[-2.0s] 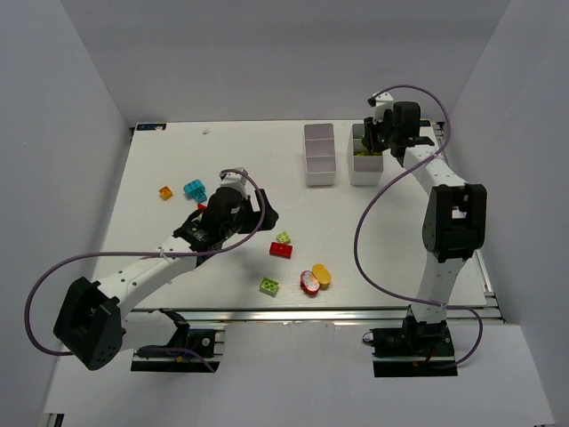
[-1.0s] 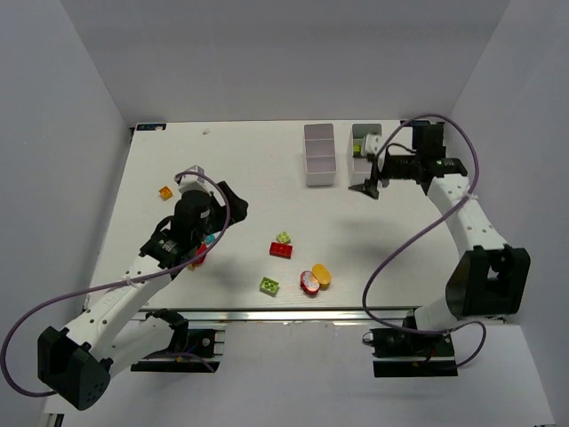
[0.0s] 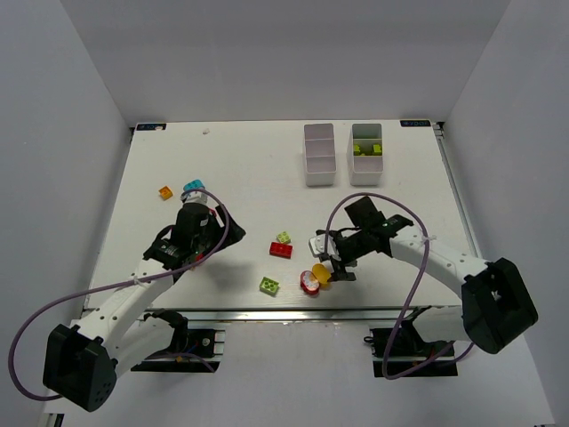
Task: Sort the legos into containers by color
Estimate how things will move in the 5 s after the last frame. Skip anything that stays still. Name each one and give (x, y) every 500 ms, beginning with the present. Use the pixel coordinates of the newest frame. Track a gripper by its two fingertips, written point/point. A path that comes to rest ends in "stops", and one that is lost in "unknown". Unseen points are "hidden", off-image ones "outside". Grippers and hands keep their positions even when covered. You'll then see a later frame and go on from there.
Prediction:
round red flower lego: (309, 283) (309, 283) (309, 283) (308, 282) (304, 262) (302, 247) (302, 244) (296, 226) (299, 192) (323, 171) (355, 168)
yellow oval lego: (322, 275) (321, 275) (319, 277) (318, 277) (316, 260) (315, 246) (314, 242) (332, 225) (370, 196) (400, 174) (403, 171)
robot's left gripper: (223, 240)/(243, 231) (225, 239)/(244, 230) (235, 238)/(253, 228) (251, 240)/(265, 231) (274, 239)/(284, 234) (290, 238)/(299, 234) (299, 239)/(303, 237) (292, 220)/(297, 217) (295, 183)/(301, 183) (333, 159)/(339, 163) (356, 159)/(362, 165)
robot's right gripper: (326, 280)/(317, 253) (324, 286)/(313, 260) (325, 288)/(315, 264) (324, 290)/(316, 270) (317, 265)/(312, 242) (315, 256)/(313, 233) (314, 253)/(312, 230) (333, 234)/(335, 211) (368, 202)/(380, 184) (397, 178)/(413, 165) (395, 179)/(411, 165)

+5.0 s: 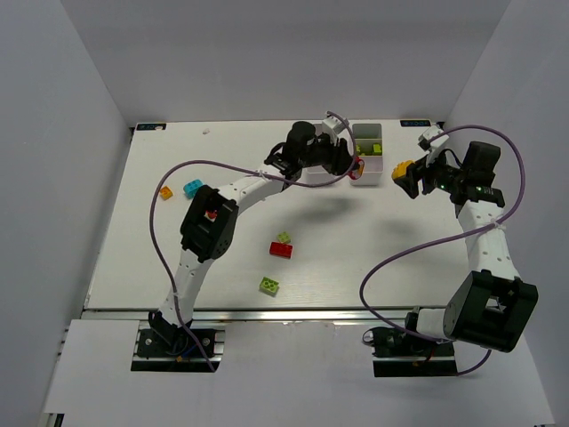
round red flower lego: (356, 168) (369, 160) (365, 159) (365, 159) (365, 159) (342, 147) (323, 135) (316, 119) (315, 125) (316, 124) (319, 133)
robot's left gripper: (354, 160)/(359, 165) (365, 151)/(371, 158) (364, 152)/(370, 160) (364, 151)/(370, 159) (365, 150)/(371, 158) (349, 149)/(356, 157) (309, 120)/(318, 126) (311, 113)/(319, 119) (311, 119)/(319, 125) stops

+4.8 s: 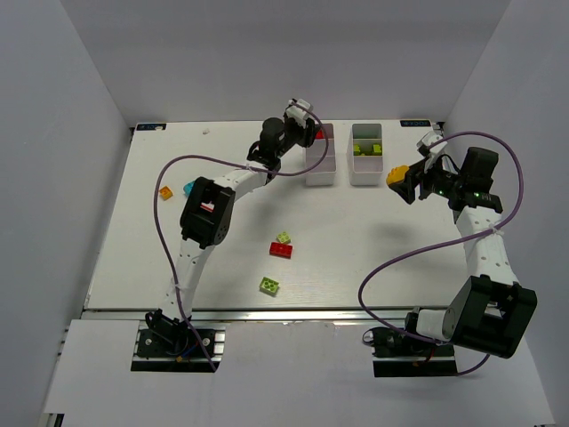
yellow oval lego: (397, 176) (393, 181) (353, 195) (326, 200) (318, 206) (316, 207) (316, 207) (316, 208) (315, 199) (308, 150) (315, 139)
robot's left gripper: (309, 119)/(320, 126) (310, 126)/(316, 129) (298, 163)/(309, 165) (306, 207)/(316, 205) (309, 205)/(317, 203) (311, 203)/(318, 200) (313, 205)/(320, 203) (316, 202)/(321, 201) (312, 191)/(318, 192) (307, 143)/(314, 148) (317, 126)/(323, 134)
robot's right gripper: (390, 184)/(405, 169) (385, 190)/(397, 173) (349, 209)/(353, 186) (323, 211)/(326, 188) (315, 218)/(317, 194) (315, 216)/(318, 193) (312, 219)/(314, 195) (313, 221)/(314, 197) (317, 216)/(324, 186) (356, 194)/(356, 194) (357, 195)/(357, 195)

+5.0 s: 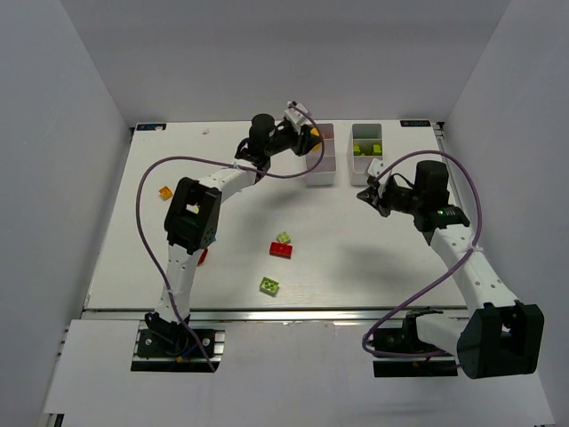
yellow oval lego: (316, 139) (323, 140) (321, 148) (317, 153) stops
red rectangular lego: (281, 250) (281, 250) (281, 250) (281, 250) (281, 250) (281, 250) (281, 250) (281, 250) (296, 200) (321, 128) hidden
robot's left gripper: (316, 131)/(321, 138) (323, 131)/(329, 139) (321, 132)/(329, 142) (320, 128)/(329, 137) (252, 144)/(267, 146) (220, 221)/(239, 215) (211, 226)/(232, 218) (208, 228)/(228, 219) (211, 229)/(230, 220) (216, 231)/(235, 222) (219, 231)/(237, 223)
robot's right gripper: (357, 195)/(357, 195) (357, 197)/(358, 195) (356, 200)/(361, 191) (353, 205)/(359, 191) (322, 241)/(321, 230) (302, 263)/(303, 244) (292, 265)/(295, 244) (285, 255)/(286, 246) (302, 201)/(304, 190) (335, 119)/(337, 108) (332, 117)/(331, 107)

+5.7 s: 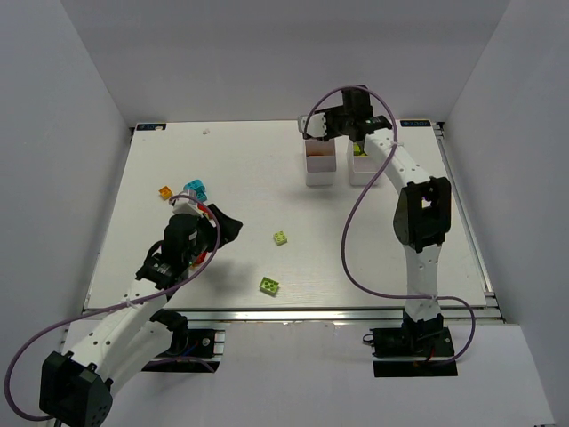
red and yellow lego stack: (196, 255) (196, 255) (196, 255) (196, 255) (196, 255) (196, 255) (196, 255) (197, 255) (201, 254) (219, 245) (264, 202)
robot's left gripper: (222, 230)/(240, 222) (223, 230)/(241, 222) (223, 230)/(241, 222) (223, 229)/(241, 221) (214, 195)/(222, 191) (185, 216)/(205, 202) (190, 246)/(216, 235) (184, 257)/(211, 248) (193, 257)/(208, 252) (220, 242)/(230, 233) (267, 203)/(272, 192)
robot's right gripper: (329, 124)/(328, 114) (333, 137)/(332, 127) (331, 134)/(330, 124) (328, 138)/(327, 113) (331, 132)/(335, 108) (321, 230)/(320, 213) (318, 235)/(319, 216) (318, 236)/(318, 216) (318, 236)/(318, 216) (301, 252)/(301, 237) (270, 217)/(284, 206)

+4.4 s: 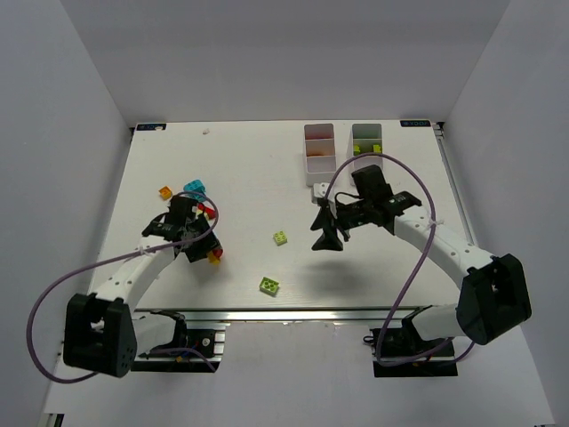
red and yellow lego stack: (212, 251) (261, 206) (271, 187) (271, 184) (283, 199) (300, 219) (303, 227) (296, 239) stops
robot's left gripper: (208, 254)/(220, 247) (260, 211)/(266, 201) (275, 194)/(279, 182) (274, 193)/(277, 181) (262, 203)/(273, 182) (259, 195)/(281, 189) (269, 211)/(283, 230) (284, 223)/(294, 245) (290, 227)/(297, 244) (290, 230)/(295, 240) (274, 205)/(280, 213)
robot's right gripper: (310, 247)/(310, 230) (273, 228)/(284, 215) (271, 201)/(285, 194) (273, 198)/(282, 193) (286, 208)/(292, 200) (309, 229)/(308, 217) (316, 237)/(310, 226) (304, 243)/(299, 232) (301, 242)/(297, 232) (300, 241)/(296, 231) (315, 246)/(312, 236)

